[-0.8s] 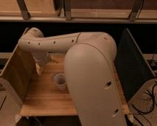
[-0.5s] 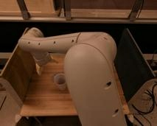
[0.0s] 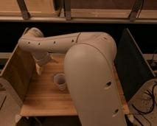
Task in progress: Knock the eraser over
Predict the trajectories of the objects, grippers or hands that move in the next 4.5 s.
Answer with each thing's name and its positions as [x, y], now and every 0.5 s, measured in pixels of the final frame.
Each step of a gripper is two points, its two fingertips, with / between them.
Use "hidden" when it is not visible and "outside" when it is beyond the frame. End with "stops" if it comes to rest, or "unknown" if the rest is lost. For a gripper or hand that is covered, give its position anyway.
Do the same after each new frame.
robot's right gripper: [42, 74]/[56, 64] [42, 74]/[56, 64] [42, 74]/[56, 64] [45, 72]/[54, 66] [55, 70]/[56, 69] [66, 74]/[67, 74] [67, 77]/[68, 77] [77, 90]/[79, 90] [85, 98]/[86, 98] [92, 96]/[93, 96]

